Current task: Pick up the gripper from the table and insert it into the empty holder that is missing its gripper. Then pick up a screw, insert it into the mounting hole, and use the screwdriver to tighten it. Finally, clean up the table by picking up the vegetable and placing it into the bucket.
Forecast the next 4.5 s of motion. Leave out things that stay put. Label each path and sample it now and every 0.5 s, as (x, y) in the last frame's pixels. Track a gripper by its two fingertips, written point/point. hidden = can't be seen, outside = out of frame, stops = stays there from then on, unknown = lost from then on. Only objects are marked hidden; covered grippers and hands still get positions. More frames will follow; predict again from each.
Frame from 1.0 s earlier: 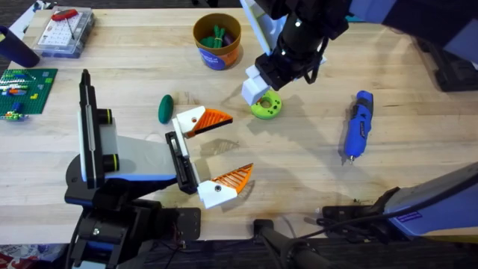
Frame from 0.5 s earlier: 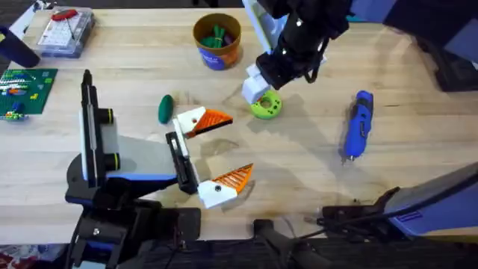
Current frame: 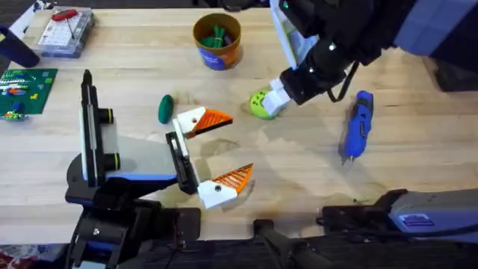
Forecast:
right gripper: (268, 113)/(277, 87) (265, 113)/(274, 87) (261, 115)/(270, 90) (259, 115)/(268, 90) (260, 116)/(268, 91) (261, 115)/(268, 93) (262, 114)/(267, 95) (263, 113)/(267, 97) stops

